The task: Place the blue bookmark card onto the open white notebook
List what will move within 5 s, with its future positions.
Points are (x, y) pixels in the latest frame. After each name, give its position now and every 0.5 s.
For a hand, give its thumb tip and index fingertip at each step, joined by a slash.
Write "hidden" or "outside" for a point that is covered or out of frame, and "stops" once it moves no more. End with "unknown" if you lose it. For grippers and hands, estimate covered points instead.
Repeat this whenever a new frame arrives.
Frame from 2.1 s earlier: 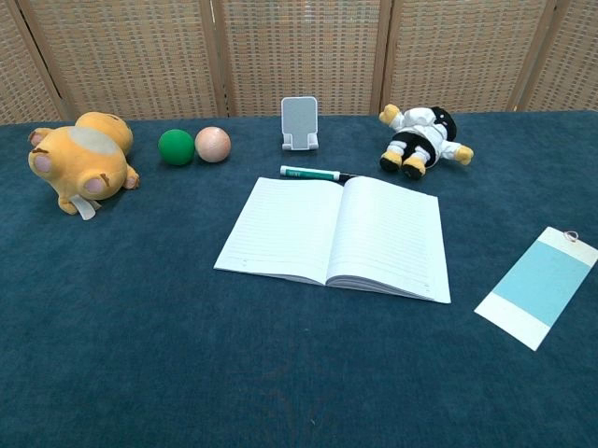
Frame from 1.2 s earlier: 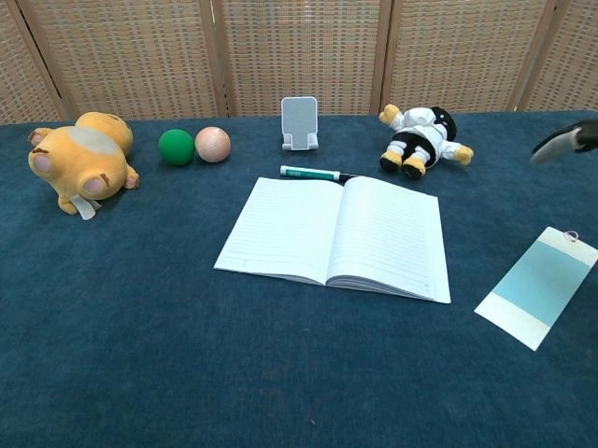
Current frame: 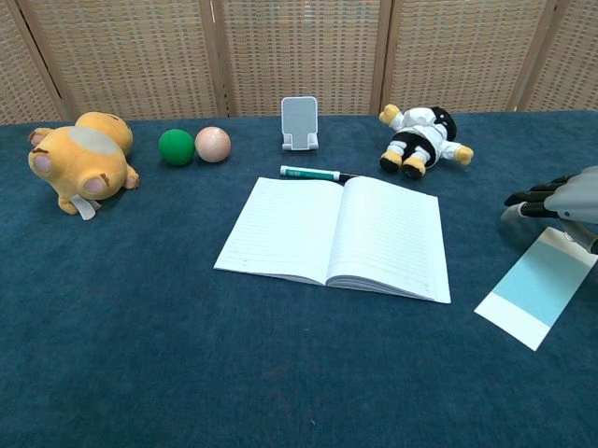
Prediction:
blue bookmark card: (540, 284) (554, 285) (576, 295) (593, 312) (596, 322) stops
five-fingered robot hand: (562, 222)/(503, 218) (587, 241)/(549, 236) (596, 252)/(579, 243) outside outside (596, 276)/(575, 254) (596, 303)/(566, 274) (596, 327)/(576, 288) (596, 340)/(576, 292) (596, 347)/(578, 295) (596, 347)/(582, 296)

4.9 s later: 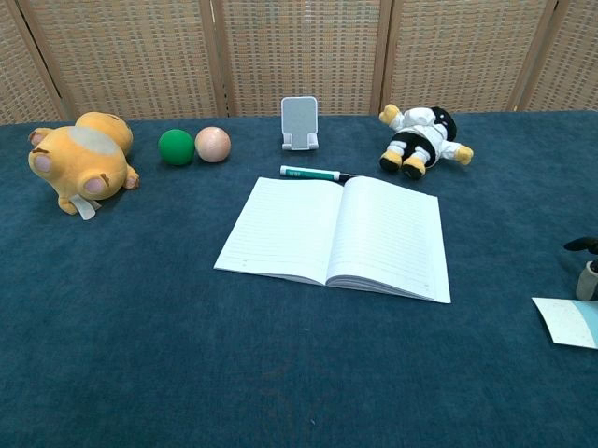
blue bookmark card: (596, 327) (596, 316) (596, 268) (545, 169) (424, 109) (332, 132) (320, 150) (302, 184) (306, 196) (288, 228) (285, 232)
five-fingered robot hand: (596, 349)/(582, 298) (596, 340)/(581, 288) (596, 293)/(572, 241) (557, 200)/(507, 145) (432, 139)/(379, 98) (354, 151)/(296, 133) (346, 164)/(288, 165) (329, 195)/(272, 208) (333, 205)/(278, 220) (330, 190)/(246, 205) (334, 160)/(271, 169)

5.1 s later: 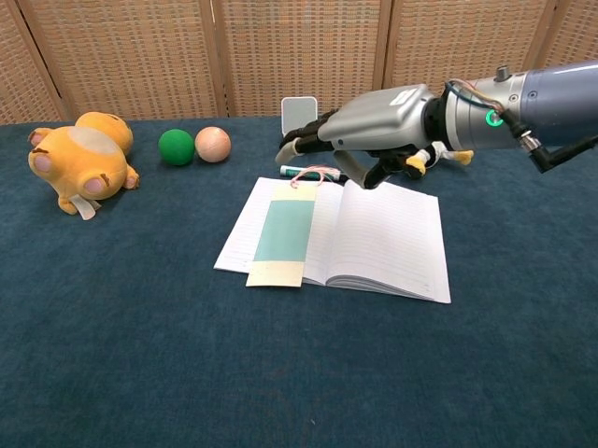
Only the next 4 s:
blue bookmark card: (285, 232) (285, 232) (286, 232) (290, 229) (303, 228) (311, 227) stops
five-fingered robot hand: (335, 154)/(278, 161) (326, 188)/(278, 195) (315, 219)/(272, 224) (325, 228)/(281, 230) (341, 229)/(296, 226) (343, 223)/(302, 220) (338, 187)/(295, 185) (442, 137)/(404, 131) (596, 131)/(579, 121)

